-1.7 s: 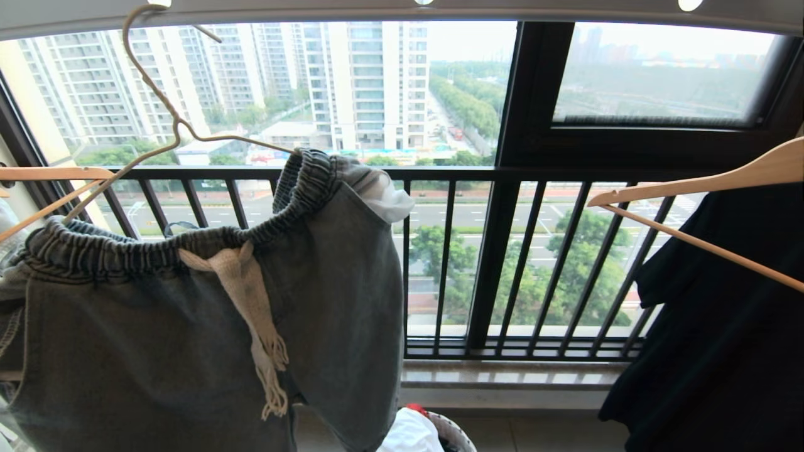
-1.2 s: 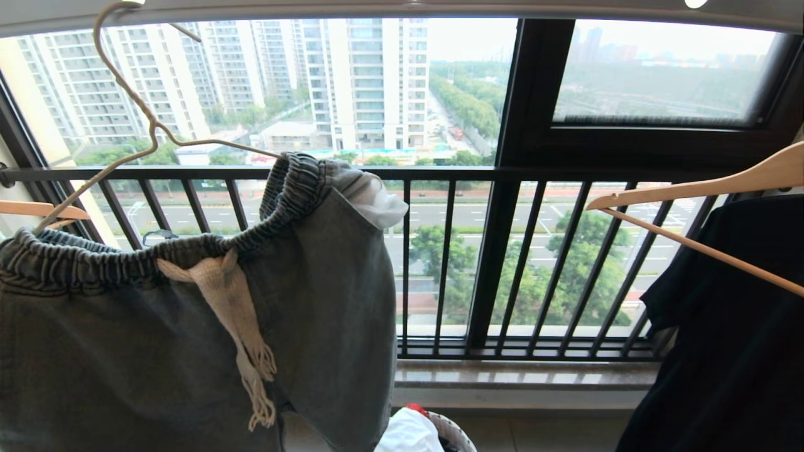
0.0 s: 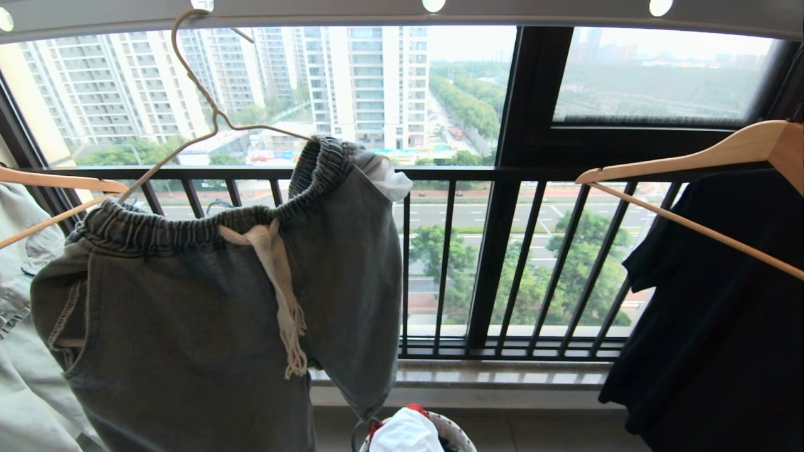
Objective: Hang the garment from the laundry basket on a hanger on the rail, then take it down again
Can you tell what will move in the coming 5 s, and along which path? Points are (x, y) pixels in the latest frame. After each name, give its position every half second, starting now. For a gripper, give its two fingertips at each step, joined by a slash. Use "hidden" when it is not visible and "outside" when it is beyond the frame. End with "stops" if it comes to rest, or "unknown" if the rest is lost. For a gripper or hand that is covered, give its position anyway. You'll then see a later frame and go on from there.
grey denim drawstring shorts: (226, 316) (219, 319) (212, 322) (201, 329) (208, 325) (212, 320) (226, 313) (225, 313) (209, 323) stops
beige wire hanger: (215, 175) (204, 179) (192, 183) (168, 192) (180, 186) (199, 179) (217, 172) (213, 173) (190, 183) (176, 189) (186, 184)
robot's left gripper: outside outside outside outside outside outside outside outside outside (52, 232)/(63, 239) (7, 160)/(53, 191)

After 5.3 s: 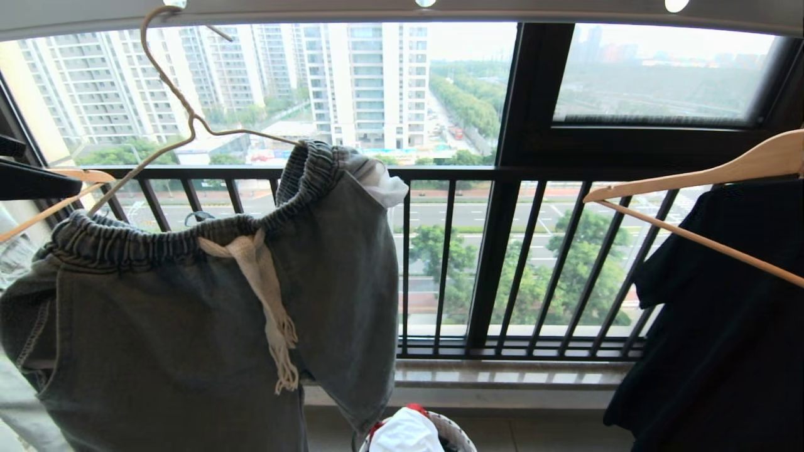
grey denim drawstring shorts: (211, 320) (223, 315) (223, 317) (222, 318) (224, 320) (212, 321) (196, 317) (191, 310) (191, 304) (205, 333) (245, 382)
beige wire hanger: (196, 180) (210, 174) (210, 174) (208, 174) (206, 176) (197, 179) (179, 172) (153, 162) (123, 153) (116, 209) (176, 313)
robot's left gripper: (33, 146)/(87, 181) (118, 135)/(173, 165) (169, 142)/(220, 170) (201, 146)/(247, 172) (212, 146)/(255, 164) (219, 144)/(221, 145) (199, 131)/(202, 132) (179, 122)/(181, 123) (142, 101)/(144, 102) (94, 121)/(97, 122) (183, 293)/(185, 296)

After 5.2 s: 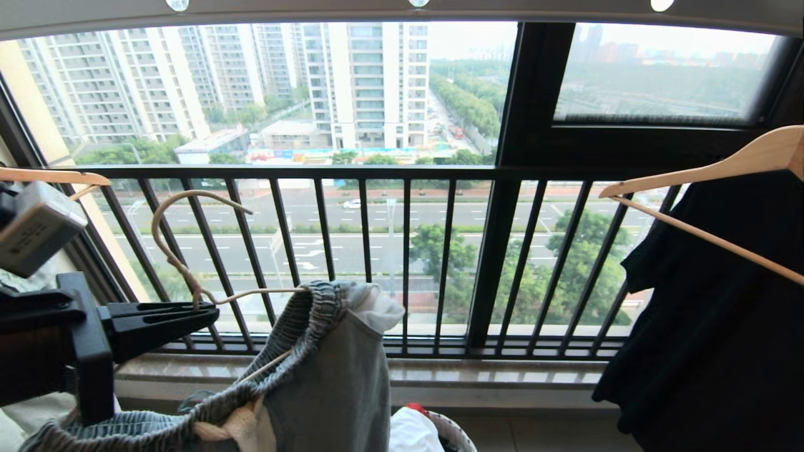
grey denim drawstring shorts: (264, 395) (311, 386) (353, 382) (369, 383) (379, 380) (382, 379) (387, 374) stops
beige wire hanger: (214, 345) (303, 330) (353, 315) (379, 321) (387, 319) (387, 316) (393, 309) (398, 302) stops
robot's left gripper: (216, 304)/(217, 306) (312, 296)/(314, 298) (359, 286)/(361, 288) (381, 296)/(382, 297) (389, 295)/(390, 296) (387, 292)/(389, 293) (391, 283)/(393, 284) (395, 278)/(397, 279) stops
robot's right gripper: outside outside outside outside outside outside (771, 201)/(772, 200) (572, 218)/(573, 218) (492, 264)/(495, 264) (448, 288)/(476, 289) (437, 278)/(476, 281)

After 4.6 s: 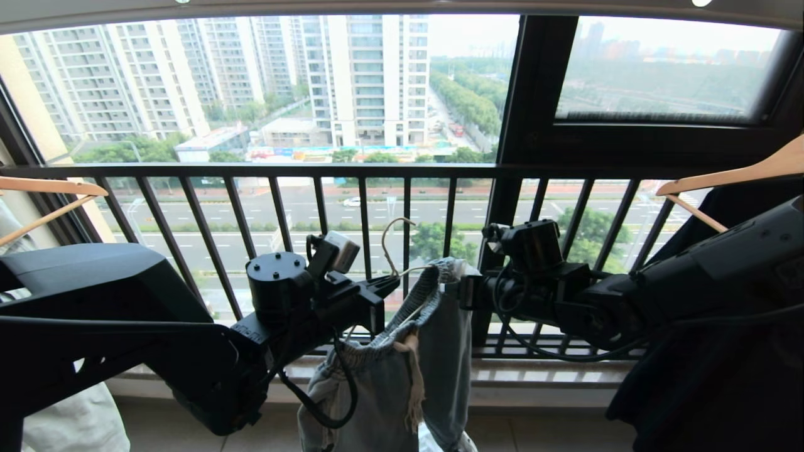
grey denim drawstring shorts: (394, 370) (387, 369) (384, 370) (393, 366) (405, 362) (418, 358) (428, 354) (442, 369) (447, 384) (442, 387) (437, 389)
beige wire hanger: (401, 299) (398, 299) (398, 299) (401, 293) (405, 291) (409, 291) (404, 275) (402, 272) stops
robot's right gripper: (443, 290)/(475, 291) (437, 279)/(478, 281) (428, 285)/(473, 286) (434, 280)/(472, 282) (465, 274)/(467, 274) (487, 256)/(489, 257) (503, 248)/(504, 249) (459, 290)/(461, 290) (447, 302)/(448, 302) (445, 301)/(447, 301) (434, 311)/(454, 310)

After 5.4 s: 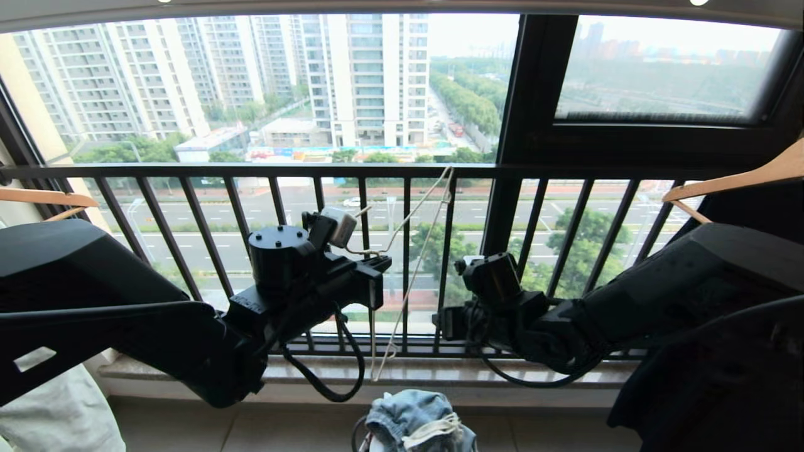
beige wire hanger: (394, 267) (391, 280) (390, 294) (390, 308) (387, 316) (383, 298) (379, 282) (363, 309) (291, 311) (231, 293) (169, 277)
robot's left gripper: (389, 256)/(391, 257) (387, 269)/(389, 269) (389, 284)/(392, 285) (391, 300)/(393, 301) (386, 295)/(388, 296) (383, 278)/(385, 279) (379, 265)/(381, 266) (364, 288)/(366, 289) (293, 285)/(296, 287) (231, 261)/(234, 262) (161, 247)/(165, 248)
robot's right gripper: (432, 319)/(468, 316) (464, 298)/(475, 297) (496, 290)/(497, 290) (583, 314)/(584, 314) outside outside outside outside outside stops

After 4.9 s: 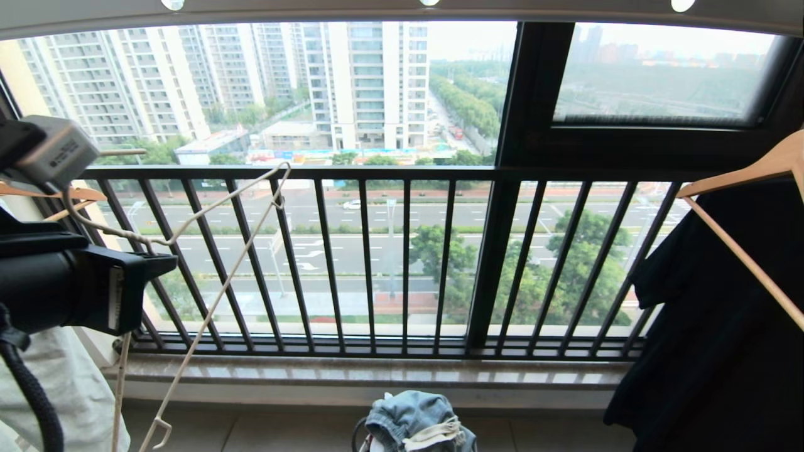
beige wire hanger: (178, 284) (144, 259) (130, 228) (164, 205) (195, 176) (193, 169) (210, 167) (215, 173) (218, 186) (227, 183) (181, 209)
robot's left gripper: (175, 254)/(178, 255) (140, 226)/(144, 226) (105, 175)/(108, 175) (168, 147)/(172, 147) (200, 127)/(204, 127) (196, 125)/(199, 125) (212, 125)/(216, 125) (218, 129)/(222, 130) (200, 127)/(239, 132) (152, 111)/(223, 119) outside/(47, 142)

